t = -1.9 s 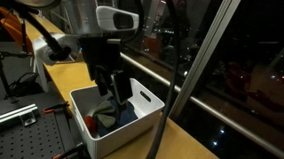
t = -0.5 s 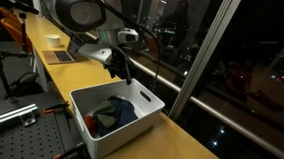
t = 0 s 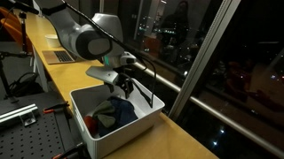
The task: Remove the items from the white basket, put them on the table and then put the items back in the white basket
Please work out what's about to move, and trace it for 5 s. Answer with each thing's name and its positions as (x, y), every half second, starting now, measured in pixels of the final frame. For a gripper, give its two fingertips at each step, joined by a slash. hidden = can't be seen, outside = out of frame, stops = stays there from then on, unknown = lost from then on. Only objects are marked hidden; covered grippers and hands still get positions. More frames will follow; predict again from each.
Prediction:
dark blue cap: (118, 116) (118, 117) (118, 118) (122, 117) (131, 105) (126, 69) (93, 47) (87, 53) (89, 77) (89, 84) (89, 84)
red plush vegetable with green leaves: (99, 117) (100, 118) (101, 119) (104, 119) (106, 115) (102, 113) stops
gripper: (127, 97)/(113, 92) (130, 111)/(116, 106) (131, 118)/(121, 114) (132, 118)/(128, 117) (138, 95)/(135, 94) (132, 53)/(129, 53) (97, 28)/(94, 29) (93, 39)/(90, 39) (102, 45)/(92, 44) (127, 69)/(111, 68) (125, 107)/(109, 101)

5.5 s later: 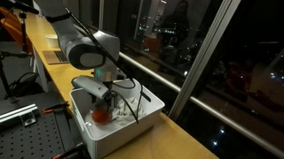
red plush vegetable with green leaves: (102, 114) (103, 114) (103, 114) (115, 100) (113, 63) (109, 69) (105, 76) (102, 83) stops
gripper: (109, 111)/(95, 103) (105, 119)/(92, 111) (108, 119)/(100, 114) (118, 104)/(115, 103) (116, 65)/(113, 64) (97, 49)/(94, 49) (107, 52)/(97, 50) (125, 77)/(109, 72) (132, 89)/(116, 86) (133, 103)/(118, 101) (141, 116)/(127, 113)

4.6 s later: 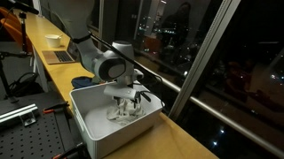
white cloth: (126, 111) (126, 113) (128, 113) (139, 107) (123, 84) (101, 57) (83, 49) (86, 80) stops
gripper: (134, 107)/(119, 104) (141, 118)/(128, 114) (139, 120)/(134, 118) (145, 105)/(143, 104) (141, 71)/(138, 71) (106, 48)/(104, 48) (88, 41)/(85, 41) (94, 41)/(84, 41) (105, 45)/(90, 46) (107, 60)/(93, 62) (109, 76)/(96, 77)

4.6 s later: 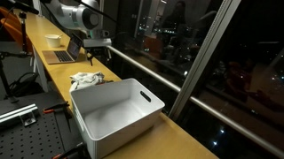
dark blue cap: hidden hidden hidden (92, 85) (94, 85) (94, 85) (94, 85) (94, 85) (96, 85) (98, 84) (99, 84)
red plush vegetable with green leaves: (102, 83) (102, 83) hidden hidden (109, 83) (109, 83) (109, 83) (109, 83) hidden (111, 83) (111, 83)
white cloth: (87, 82) (87, 82) (89, 82) (92, 82) (95, 81) (95, 81) (95, 81) (95, 81) (98, 80) (104, 76) (117, 66)
gripper: (107, 64)/(93, 65) (110, 79)/(97, 79) (111, 89)/(99, 87) (112, 86)/(107, 86) (115, 75)/(115, 75) (116, 68)/(112, 68) (110, 71)/(99, 70) (106, 82)/(93, 80) (108, 87)/(100, 86) (112, 76)/(110, 76) (122, 54)/(121, 54)

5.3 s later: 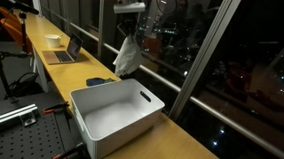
dark blue cap: (99, 84) (99, 84) (99, 84) (99, 84) (99, 84) (99, 84) (99, 84) (99, 84) (99, 84) (103, 84) (105, 83)
red plush vegetable with green leaves: (111, 83) (111, 83) (111, 83) (111, 83) (111, 83) (111, 83) (111, 83) (112, 82) (113, 82) (117, 82) (120, 82)
white cloth: (128, 57) (128, 76) (128, 95) (127, 106) (124, 112) (121, 118) stops
gripper: (132, 42)/(131, 42) (151, 41)/(149, 41) (142, 78)/(140, 78) (138, 78)/(127, 76) (123, 57)/(107, 59) (116, 65)/(101, 68) (121, 70)/(108, 73) (122, 81)/(110, 84) (124, 88)/(113, 90) (125, 90)/(121, 90) (125, 87)/(124, 88)

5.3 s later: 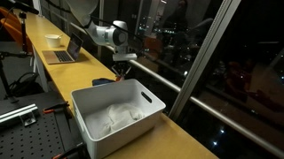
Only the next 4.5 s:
red plush vegetable with green leaves: (121, 82) (131, 70) (137, 80) (135, 96) (131, 111) (130, 115) stops
gripper: (123, 79)/(122, 79) (133, 63)/(132, 64) (143, 76)/(140, 76) (138, 90)/(130, 90) (137, 67)/(121, 70) (118, 58)/(105, 61) (111, 73)/(99, 75) (115, 86)/(103, 87) (117, 89)/(106, 90) (116, 88)/(110, 89)

